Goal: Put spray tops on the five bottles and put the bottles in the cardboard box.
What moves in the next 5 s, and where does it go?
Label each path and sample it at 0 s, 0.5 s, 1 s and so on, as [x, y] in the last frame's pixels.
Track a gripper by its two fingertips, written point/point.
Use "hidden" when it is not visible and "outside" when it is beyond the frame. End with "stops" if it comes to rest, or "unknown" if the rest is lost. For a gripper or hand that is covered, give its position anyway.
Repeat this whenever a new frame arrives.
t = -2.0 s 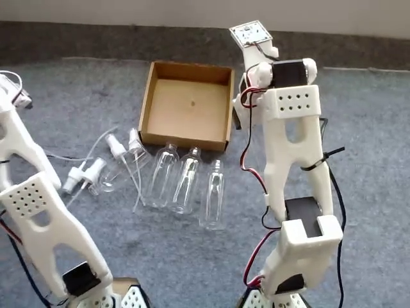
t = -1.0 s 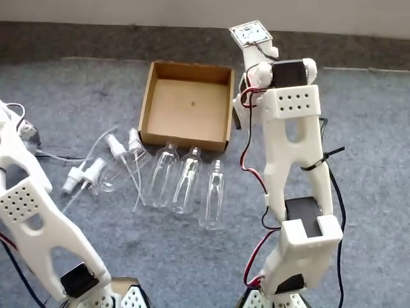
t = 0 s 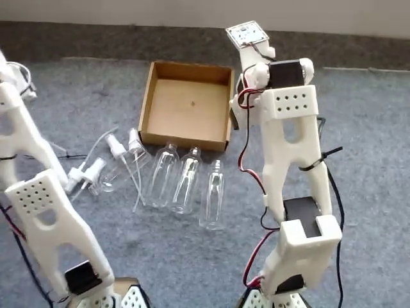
clear plastic bottle: hidden hidden hidden [229, 170] [227, 171] [225, 172] [227, 174] [227, 174] [227, 175] [221, 153] [215, 132]
white spray top with tube: [33, 124] [80, 101] [126, 78] [166, 71] [197, 88] [227, 105] [227, 124] [225, 144] [225, 146] [220, 123] [214, 100]
left gripper: [19, 113]/[29, 106] [67, 91]/[82, 87] [115, 69]/[135, 67] [156, 63]/[179, 63] [188, 79]/[211, 82] [220, 94]/[243, 101] [220, 108]/[248, 117] [199, 92]/[226, 99] [201, 102]/[225, 110] [160, 127]/[182, 132] [119, 153]/[139, 154]
right gripper: [236, 130]/[262, 124] [227, 140]/[253, 132] [217, 150]/[245, 139] [209, 157]/[238, 144] [206, 161]/[234, 145] [203, 164]/[231, 146] [207, 163]/[238, 148] [206, 157]/[237, 145] [206, 160]/[236, 146] [200, 137]/[231, 123] [195, 114]/[226, 101]

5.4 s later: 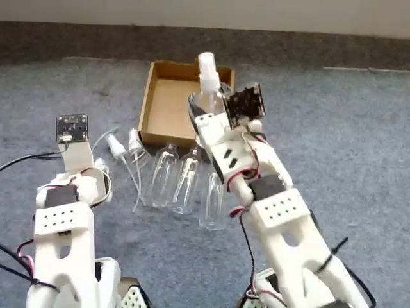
clear plastic bottle: [210, 116] [170, 89] [164, 75] [166, 71] [167, 72] [167, 72] [167, 72] hidden hidden [167, 72] [167, 72]
white spray top with tube: [209, 82] [166, 58] [159, 46] [161, 45] [164, 49] [163, 47] [163, 47] hidden hidden [163, 47] [163, 47]
right gripper: [190, 96]/[222, 83] [150, 69]/[177, 58] [144, 54]/[170, 45] [146, 52]/[172, 43] [148, 56]/[174, 46] [149, 59]/[179, 47] [146, 45]/[179, 33] [140, 33]/[175, 22] [149, 55]/[183, 44] [191, 103]/[223, 95] [203, 166]/[230, 159]

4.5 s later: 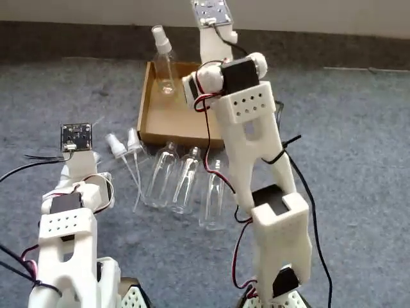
clear plastic bottle: [214, 196] [213, 196] [222, 204] [253, 202] [274, 169] [282, 156] [286, 153] hidden hidden [294, 153] [294, 153]
left gripper: [90, 177]/[108, 176] [90, 177]/[108, 176] [90, 177]/[108, 176] [90, 178]/[108, 177] [90, 178]/[108, 177] [90, 178]/[108, 177] [82, 177]/[100, 176] [63, 176]/[81, 173] [41, 182]/[58, 177] [39, 168]/[57, 162] [85, 142]/[106, 136]
right gripper: [191, 103]/[223, 95] [203, 166]/[230, 159] [212, 191]/[238, 184] [240, 189]/[267, 186] [260, 157]/[288, 154] [265, 148]/[294, 146] [266, 145]/[297, 143] [267, 141]/[297, 140] [268, 142]/[298, 140] [274, 151]/[303, 148] [275, 153]/[304, 150]

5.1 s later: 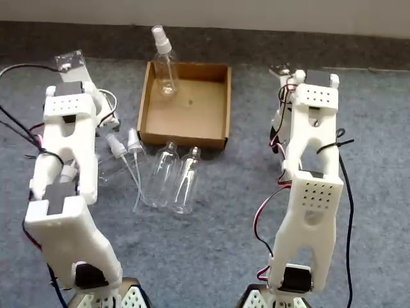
clear plastic bottle: [294, 153] [294, 153] [294, 153] [294, 153] [294, 153] [294, 153] [284, 133] [274, 113] [276, 117] [285, 139] [292, 151]
white spray top with tube: [122, 155] [121, 155] [119, 156] [117, 157] [116, 156] [112, 156] [92, 116] [72, 75] [79, 79] [104, 112] [114, 125]
clear plastic bottle: [122, 168] [121, 168] [120, 168] [120, 168] [119, 169] [114, 175] stops
left gripper: [97, 137]/[118, 130] [101, 147]/[120, 142] [100, 143]/[117, 138] [96, 140]/[114, 136] [95, 149]/[119, 143] [100, 149]/[114, 144] [79, 103]/[93, 98] [58, 58]/[72, 52] [66, 57]/[82, 53] [94, 86]/[112, 85] [104, 98]/[124, 98]
right gripper: [275, 153]/[304, 150] [275, 153]/[304, 150] [275, 153]/[304, 150] [275, 153]/[304, 150] [275, 153]/[304, 150] [275, 153]/[304, 150] [265, 124]/[295, 121] [255, 94]/[286, 92] [256, 101]/[288, 99] [266, 132]/[296, 131] [273, 150]/[302, 147]

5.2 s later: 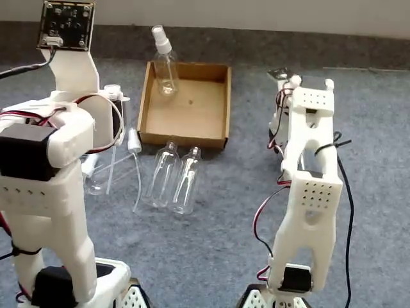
clear plastic bottle: [295, 153] [295, 153] [291, 150] hidden hidden [240, 153] [215, 143] [219, 146] stops
white spray top with tube: [114, 125] [114, 125] [114, 125] [114, 125] [112, 130] [129, 109] [174, 66] [212, 60] [226, 65] [223, 67] [222, 96]
left gripper: [104, 98]/[124, 98] [104, 98]/[124, 98] [104, 98]/[124, 98] [104, 98]/[124, 98] [99, 105]/[121, 105] [113, 86]/[137, 86] [157, 41]/[182, 41] [199, 32]/[224, 34] [213, 37]/[240, 40] [210, 40]/[235, 44] [213, 78]/[234, 81]
right gripper: [275, 153]/[304, 150] [278, 144]/[306, 142] [275, 148]/[303, 146] [284, 120]/[311, 119] [255, 139]/[286, 133] [220, 146]/[252, 133] [196, 138]/[227, 121] [199, 137]/[230, 124] stops

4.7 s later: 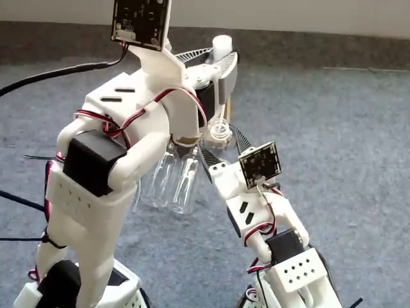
clear plastic bottle: [219, 147] [219, 147] [219, 147] [218, 149] [218, 146] [173, 114] [156, 92] [159, 101] [163, 101] [164, 102] [167, 99]
white spray top with tube: [223, 73] [222, 111] [220, 122] [219, 130] [218, 128] [169, 81] [149, 58] [154, 71] [159, 73] [160, 74] [164, 71]
clear plastic bottle: hidden hidden hidden hidden [114, 175] [114, 175] [113, 173] [110, 167] stops
left gripper: [213, 49]/[236, 52] [213, 98]/[233, 100] [192, 83]/[224, 89] [193, 94]/[227, 103] [93, 67]/[133, 64] [42, 141]/[65, 136] [56, 182]/[75, 180] [63, 187]/[83, 184] stops
right gripper: [199, 139]/[231, 125] [199, 139]/[231, 126] [199, 138]/[232, 126] [199, 141]/[231, 128] [199, 137]/[230, 125] [156, 101]/[185, 89] [137, 76]/[166, 65] [140, 83]/[167, 71] [146, 82]/[171, 71] [147, 84]/[173, 73] [150, 83]/[179, 71]

